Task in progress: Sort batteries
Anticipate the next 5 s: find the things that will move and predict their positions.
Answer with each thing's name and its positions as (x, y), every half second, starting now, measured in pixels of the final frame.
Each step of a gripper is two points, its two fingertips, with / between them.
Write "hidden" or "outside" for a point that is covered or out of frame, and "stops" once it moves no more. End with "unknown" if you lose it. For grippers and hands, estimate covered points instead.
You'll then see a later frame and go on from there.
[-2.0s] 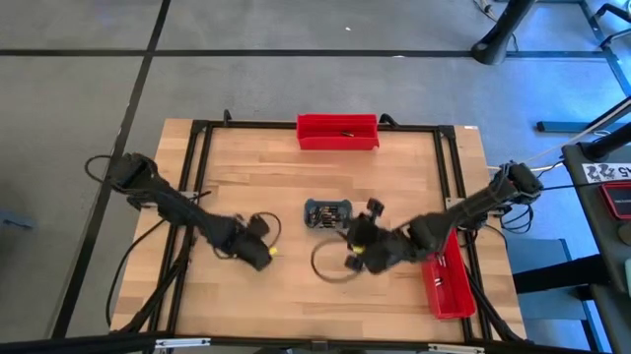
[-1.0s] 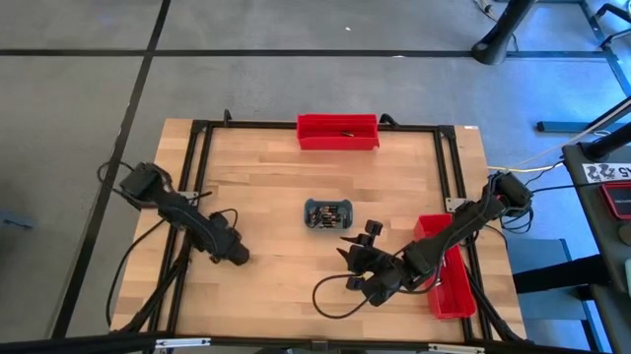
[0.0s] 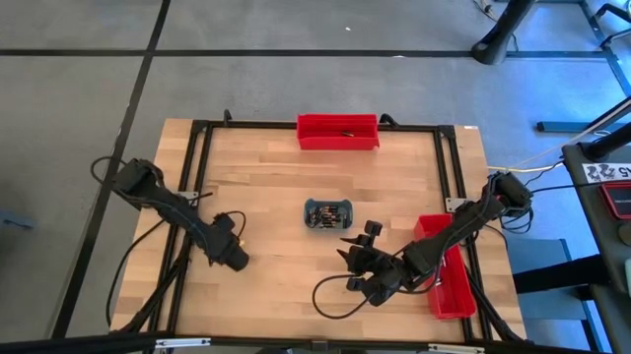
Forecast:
black and copper battery: hidden hidden hidden hidden hidden hidden (264, 271) (286, 278) (296, 279) (299, 267) (317, 228)
robot's left gripper: (204, 235)/(204, 235) (194, 236)/(194, 236) (203, 234)/(203, 234) (223, 237)/(226, 241) (233, 231)/(245, 236) (240, 242)/(244, 245) (260, 271)/(260, 273) (289, 280)/(290, 282) (292, 279)/(292, 281) (293, 277)/(294, 280) (261, 251)/(269, 260)
robot's right gripper: (338, 249)/(341, 239) (338, 250)/(341, 240) (338, 253)/(341, 242) (338, 253)/(341, 242) (338, 254)/(341, 243) (337, 255)/(340, 245) (314, 282)/(314, 271) (298, 289)/(296, 274) (297, 287)/(296, 277) (297, 281)/(296, 279) (328, 229)/(328, 227)

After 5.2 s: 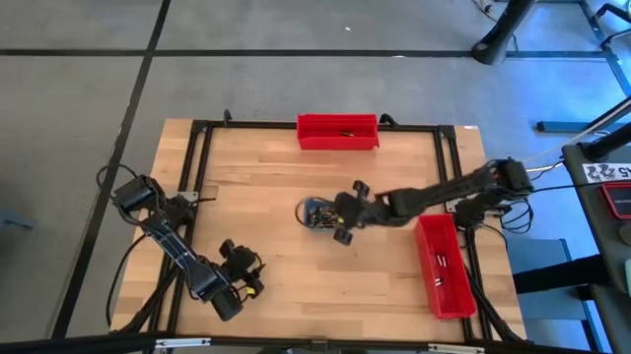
robot's left gripper: (259, 254)/(267, 264) (260, 255)/(267, 265) (260, 256)/(268, 265) (235, 264)/(235, 264) (187, 271)/(187, 271) (184, 274)/(184, 274) (190, 266)/(190, 266) (203, 268)/(203, 268) (194, 260)/(194, 260) (202, 266)/(202, 266) (207, 278)/(212, 286)
robot's right gripper: (334, 214)/(334, 213) (329, 211)/(329, 210) (326, 214)/(329, 206) (307, 257)/(308, 244) (308, 293)/(307, 279) stops

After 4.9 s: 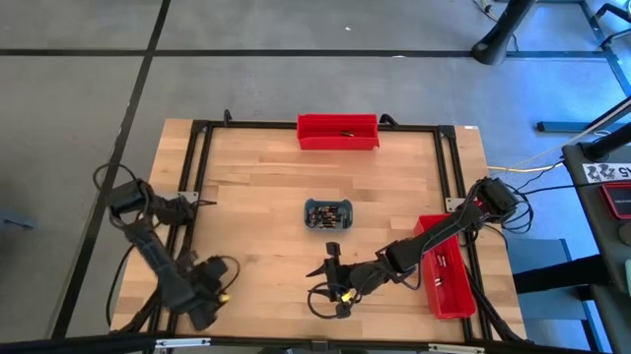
black and silver battery: hidden hidden hidden hidden hidden hidden hidden hidden (268, 294) (289, 301) (294, 300)
robot's left gripper: (213, 270)/(216, 275) (219, 310)/(222, 325) (224, 296)/(229, 310) (234, 294)/(234, 294) (277, 284)/(277, 284) (230, 318)/(231, 319) (214, 310)/(222, 319) (217, 313)/(218, 313) (267, 295)/(268, 295) (289, 299)/(289, 300) (291, 301)/(291, 303)
robot's right gripper: (308, 291)/(307, 277) (307, 289)/(305, 275) (306, 288)/(305, 274) (309, 288)/(308, 274) (314, 300)/(312, 287) (313, 299)/(312, 286) (313, 299)/(312, 286) (313, 299)/(312, 286) (309, 301)/(307, 288) (299, 305)/(297, 290) (289, 309)/(287, 300)

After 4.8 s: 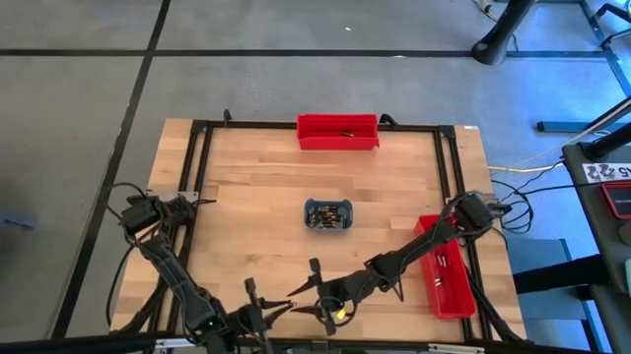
red plastic bin: (337, 132) (337, 132) (337, 132) (337, 132) (337, 132) (337, 132) (337, 132) (337, 132) (337, 132) (341, 138) (353, 166)
black and silver battery: (294, 303) (295, 295) hidden hidden hidden hidden hidden (438, 264) stops
robot's left gripper: (291, 302)/(291, 303) (290, 297)/(292, 302) (284, 286)/(288, 295) (283, 283)/(286, 292) (283, 283)/(286, 292) (284, 281)/(288, 290) (288, 279)/(291, 288) (276, 243)/(280, 250) (264, 232)/(269, 237) (265, 240)/(269, 246) (261, 251)/(265, 257)
robot's right gripper: (291, 309)/(288, 295) (292, 301)/(292, 298) (392, 250)/(393, 249) (445, 253)/(446, 252) (444, 263)/(446, 261) (442, 265)/(452, 256) (414, 226)/(422, 215) (358, 153)/(362, 142) (363, 144)/(364, 134) (365, 153)/(366, 152) (375, 182)/(376, 181)

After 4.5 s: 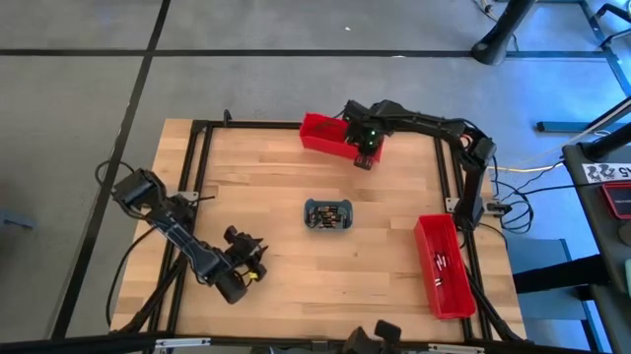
red plastic bin: (341, 138) (353, 166) (364, 195) (373, 226) (377, 253) (377, 262) (377, 262) (377, 262) (377, 261) (381, 260) (386, 259)
blue container of batteries: (328, 214) (327, 216) (325, 217) (321, 220) (314, 226) stops
black and copper battery: (333, 209) (332, 212) (331, 214) (327, 219) (321, 228) (318, 230) (318, 230) (318, 230) hidden hidden hidden
robot's left gripper: (265, 240)/(269, 246) (261, 251)/(265, 257) (262, 256)/(265, 262) stops
robot's right gripper: (365, 153)/(366, 152) (375, 182)/(376, 181) (378, 218)/(378, 218) (383, 257)/(384, 256) (389, 290)/(390, 289) (379, 306)/(388, 295) (378, 303)/(388, 290) (359, 280)/(363, 265) (325, 266)/(326, 265) (339, 233)/(339, 232) (358, 223)/(358, 223)

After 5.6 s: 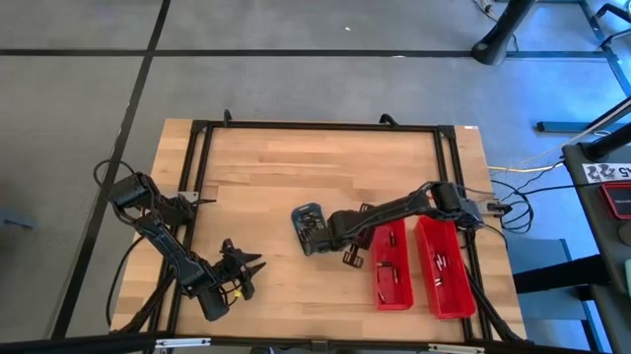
red plastic bin: (391, 260) (397, 261) (403, 263) (405, 264) (405, 264) (406, 264) (406, 265) (407, 266) (407, 268) stops
robot's right gripper: (370, 237)/(370, 236) (380, 262)/(380, 262) (387, 278)/(387, 278) (358, 230)/(358, 230) (365, 164)/(365, 163) (381, 190)/(382, 190) (388, 207)/(388, 207) (394, 216)/(394, 215) (385, 207)/(385, 207) (380, 301)/(380, 301) (370, 299)/(370, 299)

